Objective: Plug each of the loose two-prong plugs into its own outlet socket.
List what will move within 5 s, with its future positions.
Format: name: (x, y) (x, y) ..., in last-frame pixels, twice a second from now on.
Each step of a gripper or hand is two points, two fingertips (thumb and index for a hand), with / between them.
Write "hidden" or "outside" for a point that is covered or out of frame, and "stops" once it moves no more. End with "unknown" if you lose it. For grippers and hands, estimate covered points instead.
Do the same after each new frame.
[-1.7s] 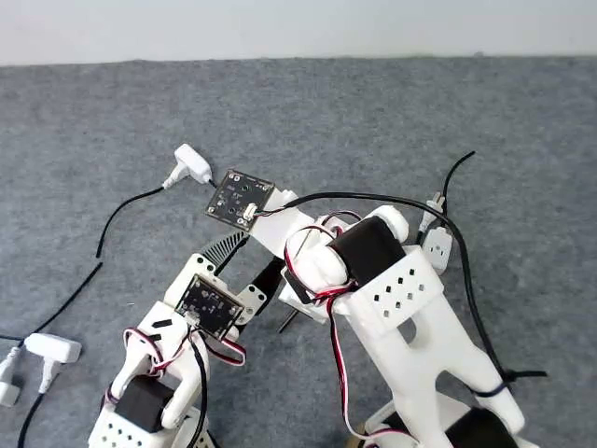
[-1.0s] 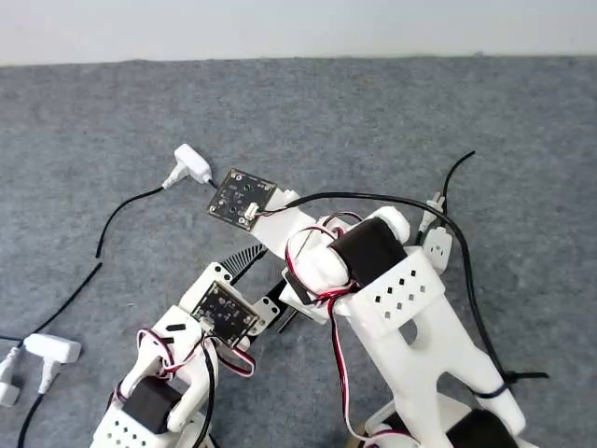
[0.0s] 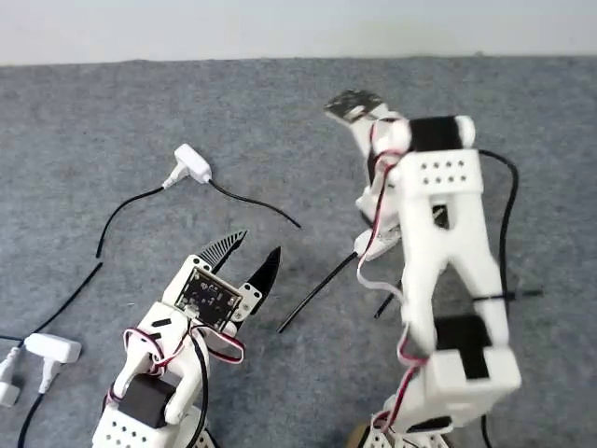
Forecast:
right gripper: (371, 227)/(410, 201) (379, 235)/(414, 211) (384, 230)/(417, 211) (385, 226)/(417, 209) (384, 229)/(414, 212) (383, 232)/(410, 216) (382, 235)/(407, 220) (377, 237)/(402, 222) (377, 237)/(402, 222) (374, 237)/(400, 222) (362, 223)/(397, 205)

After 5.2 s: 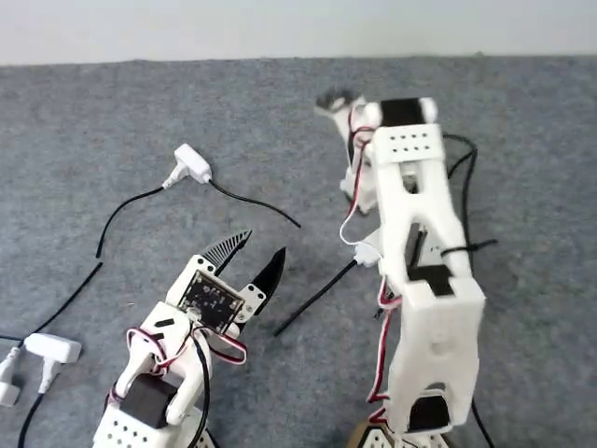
white outlet socket with black cord: (377, 246) (377, 246) (377, 246) (377, 246) (377, 246) (377, 246) (377, 246) (377, 246) (377, 246) (377, 246) (351, 225)
white plug with black cord: hidden (387, 231) (387, 231) (387, 231) (387, 231) (387, 231) (387, 231) (387, 231) (387, 231) (387, 231) (362, 212)
left gripper: (252, 231)/(285, 246) (252, 231)/(285, 246) (252, 231)/(285, 246) (258, 234)/(291, 251) (274, 244)/(305, 264) (290, 254)/(318, 277) (293, 254)/(321, 278) (290, 251)/(318, 274) (289, 250)/(317, 273) (288, 250)/(317, 273) (285, 249)/(313, 270)
right gripper: (356, 213)/(396, 194) (381, 173)/(463, 115) (403, 244)/(520, 200) (409, 307)/(520, 274) (411, 294)/(521, 269) (414, 281)/(523, 264) (410, 284)/(510, 270) (403, 299)/(495, 286) (400, 319)/(489, 306) (399, 327)/(486, 316) (399, 327)/(486, 316)
human hand: outside outside outside outside outside outside outside outside outside (420, 203)/(408, 171) (390, 184)/(378, 166)

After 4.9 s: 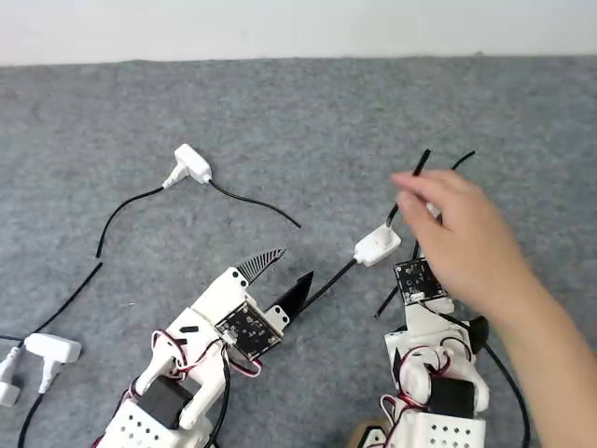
white outlet socket with black cord: (377, 245) (250, 146) (227, 156) stops
white plug with black cord: (386, 230) (267, 144) (234, 140) (232, 145) stops
white plug with black cord: (425, 224) (425, 224) (425, 224) (419, 231) (390, 230) (255, 256) stops
white outlet socket with black cord: (437, 248) (437, 248) (437, 248) (429, 242) (435, 234) (392, 234) (315, 267) (285, 281) stops
left gripper: (285, 249)/(313, 271) (285, 246)/(312, 268) (283, 247)/(309, 268) (184, 212)/(220, 220) (183, 216)/(217, 222) (184, 217)/(217, 224) (184, 219)/(218, 227) (185, 222)/(219, 229) (192, 226)/(226, 236) (207, 236)/(240, 244) (226, 249)/(256, 258)
right gripper: (399, 327)/(486, 316) (399, 327)/(487, 315) (399, 327)/(486, 317) (399, 327)/(484, 317) (399, 327)/(485, 316) (399, 327)/(487, 315) (399, 327)/(487, 315) (399, 327)/(487, 315) (391, 327)/(476, 309) (386, 323)/(470, 301) (387, 304)/(473, 283)
human hand: (401, 195)/(394, 177) (345, 142)/(314, 123) (435, 250)/(441, 208) (406, 257)/(413, 236) (404, 249)/(419, 224) (395, 231)/(403, 221) (527, 309)/(534, 291) outside outside outside outside

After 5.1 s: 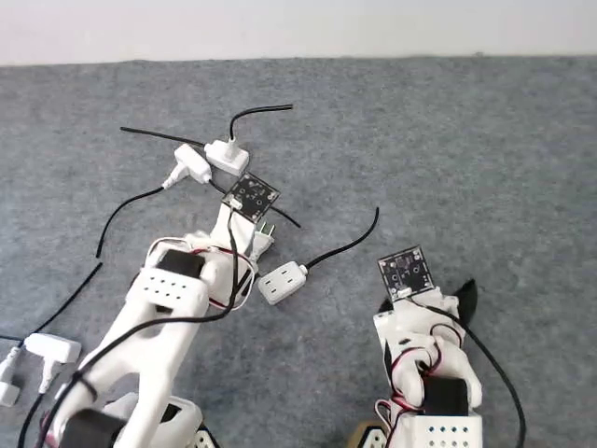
left gripper: (229, 252)/(259, 261) (245, 252)/(273, 264) (247, 246)/(274, 259) (245, 245)/(271, 255) (246, 246)/(269, 256) (248, 248)/(268, 259) (250, 250)/(265, 260) (252, 252)/(262, 260) (256, 252)/(265, 260) (260, 253)/(270, 261) (261, 253)/(271, 261)

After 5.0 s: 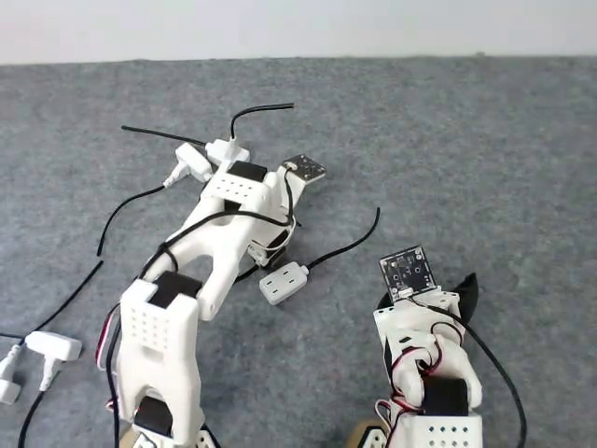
white plug with black cord: (264, 257) hidden hidden hidden (207, 240) (218, 248) (230, 256) (235, 258) (237, 258) hidden hidden
left gripper: (261, 253)/(271, 261) (243, 254)/(253, 260) (223, 243)/(233, 248) (211, 238)/(221, 244) (204, 236)/(214, 242) (216, 243)/(225, 250) (228, 251)/(236, 258) (234, 253)/(242, 261) (236, 252)/(244, 260) (244, 267)/(252, 274) (247, 277)/(256, 285)
right gripper: (388, 293)/(475, 273) (388, 293)/(475, 273) (388, 293)/(475, 273) (377, 280)/(468, 247) (362, 269)/(454, 224) (332, 268)/(415, 208) (302, 266)/(376, 193) (290, 276)/(347, 212) (289, 293)/(323, 254) (267, 295)/(286, 260) (257, 295)/(271, 260)

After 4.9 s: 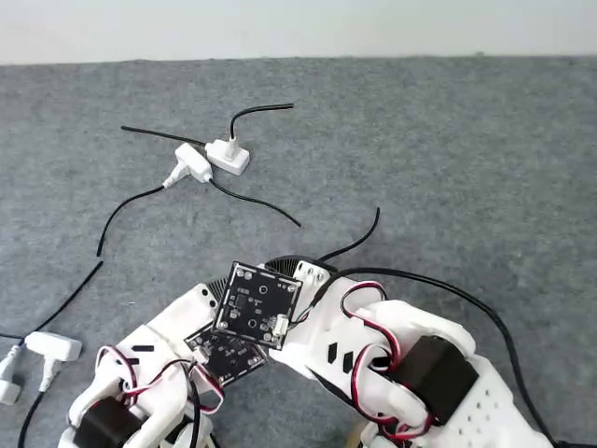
white plug with black cord: hidden (248, 286) (245, 276) (247, 276) (252, 283) (258, 284) (260, 283) (261, 282) (261, 282) (252, 265) hidden
left gripper: (248, 275)/(257, 283) (244, 280)/(254, 288) (243, 269)/(253, 277) (247, 268)/(256, 276) (254, 276)/(264, 284) (257, 280)/(267, 288) (258, 278)/(267, 285) (258, 276)/(269, 284) (258, 276)/(269, 284) (246, 265)/(256, 272) (257, 253)/(266, 260)
right gripper: (254, 297)/(264, 264) (265, 291)/(291, 249) (264, 303)/(290, 255) (263, 305)/(288, 253) (260, 301)/(285, 245) (271, 280)/(302, 224) (276, 277)/(308, 219) (281, 276)/(312, 219) (279, 276)/(310, 220) (318, 281)/(364, 224) (351, 307)/(398, 256)

